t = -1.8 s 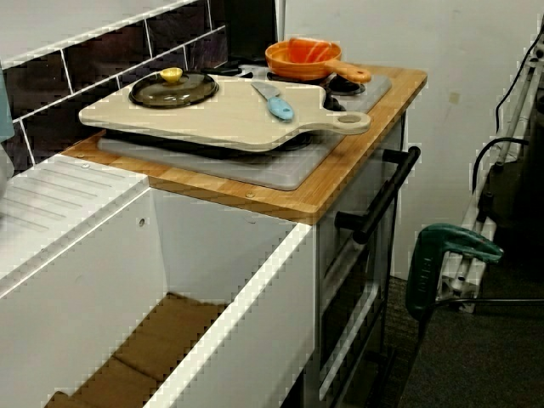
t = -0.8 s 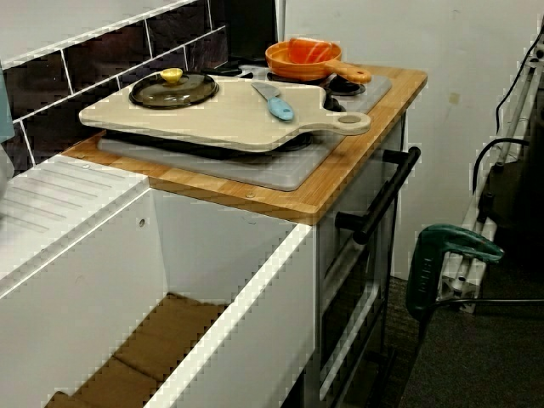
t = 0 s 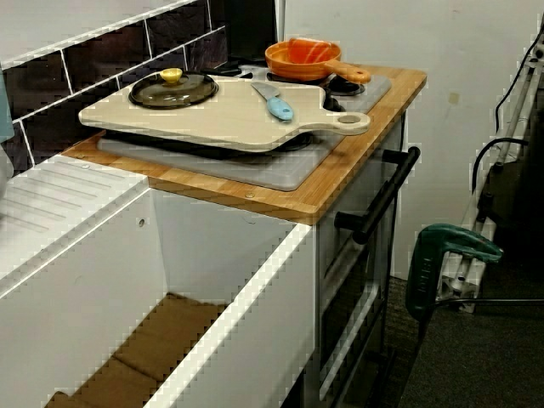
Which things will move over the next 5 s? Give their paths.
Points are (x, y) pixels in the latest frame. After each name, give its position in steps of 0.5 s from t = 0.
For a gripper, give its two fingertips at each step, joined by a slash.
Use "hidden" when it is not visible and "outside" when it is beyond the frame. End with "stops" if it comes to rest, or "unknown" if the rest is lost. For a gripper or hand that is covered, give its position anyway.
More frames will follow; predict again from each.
black robot gripper: outside outside (388, 18)/(417, 9) (376, 18)/(405, 10) (374, 18)/(402, 10) (372, 20)/(401, 13) (360, 31)/(389, 24) (352, 44)/(382, 37) (348, 59)/(377, 51) (345, 71)/(375, 62) (346, 78)/(374, 68)

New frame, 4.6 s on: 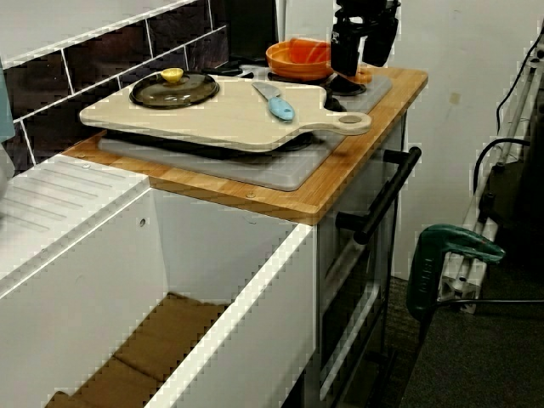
orange frying pan: (311, 65) (311, 65) (312, 65) (314, 63) (317, 59) (298, 56) (280, 52) (270, 53) (266, 59) stops
toy salmon piece: (310, 51) (311, 51) (311, 52) (313, 50) (317, 47) (298, 43) (279, 38) (269, 40) (265, 46) stops
black robot gripper: (344, 73)/(374, 65) (347, 79)/(374, 69) (349, 84)/(374, 74) (353, 84)/(376, 74) (358, 78)/(379, 71) (339, 75)/(360, 67) (320, 71)/(341, 63) (310, 72)/(331, 64) (306, 76)/(326, 68) (304, 65)/(328, 56) (302, 54)/(330, 44)

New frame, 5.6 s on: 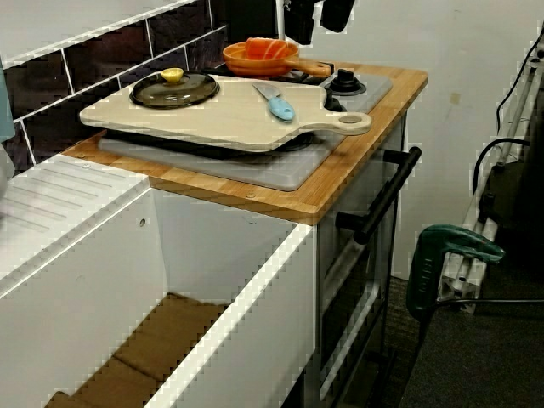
tinted lid with yellow knob: (173, 88) (173, 88) (173, 88) (173, 88) (173, 88) (173, 88) (173, 88) (173, 88) (186, 77) (201, 63) (216, 49)
black robot gripper: (299, 42)/(332, 30) (241, 36)/(282, 25) (195, 41)/(242, 31) (166, 64)/(215, 55) (154, 67)/(203, 58) (148, 66)/(197, 59) (150, 75)/(198, 67) (152, 83)/(199, 76) (166, 72)/(207, 66) (184, 57)/(216, 52) (202, 41)/(226, 37)

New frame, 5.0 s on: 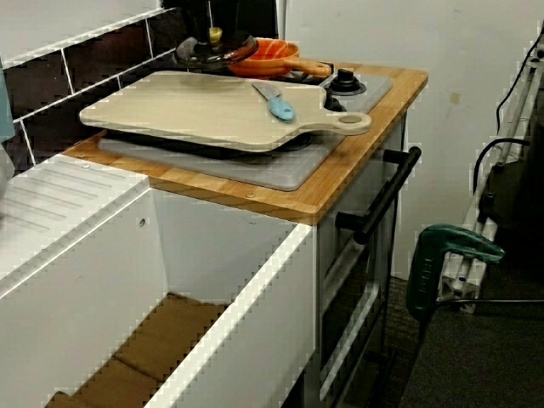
tinted lid with yellow knob: (216, 49) (259, 22) (269, 15) (271, 16) (268, 24) (265, 31) (263, 38) (261, 45) stops
black robot gripper: (202, 41)/(226, 37) (246, 15)/(269, 10) (256, 9)/(279, 3) (258, 9)/(281, 3) (255, 18)/(278, 12) (252, 27)/(275, 21) (249, 34)/(274, 27) (248, 37)/(276, 29) (249, 38)/(284, 30) (252, 38)/(293, 29) (255, 38)/(302, 29)

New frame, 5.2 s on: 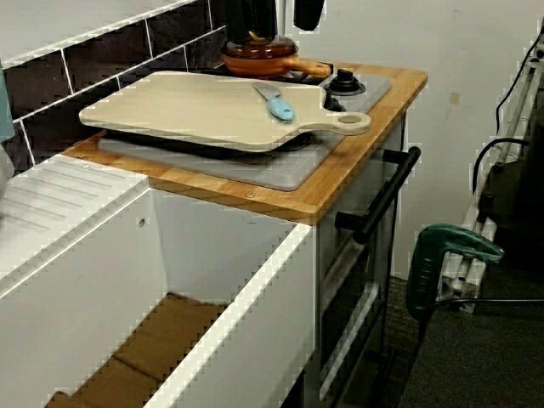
black robot gripper: (256, 38)/(306, 29) (246, 61)/(300, 54) (243, 79)/(296, 74) (248, 92)/(295, 87) (254, 105)/(295, 101) (259, 113)/(294, 110) (261, 106)/(290, 103) (264, 98)/(286, 96) (260, 84)/(287, 79) (255, 69)/(288, 60) (250, 53)/(289, 41)

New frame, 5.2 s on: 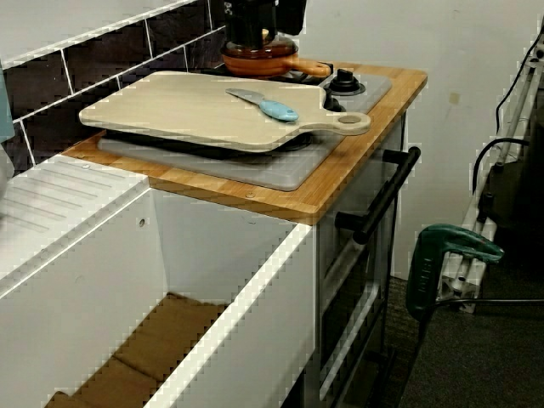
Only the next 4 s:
black robot gripper: (248, 47)/(290, 33) (280, 44)/(316, 31) (298, 45)/(333, 33) (299, 53)/(333, 40) (299, 61)/(334, 48) (302, 57)/(337, 44) (302, 59)/(336, 46) (301, 61)/(335, 48) (297, 70)/(329, 57)

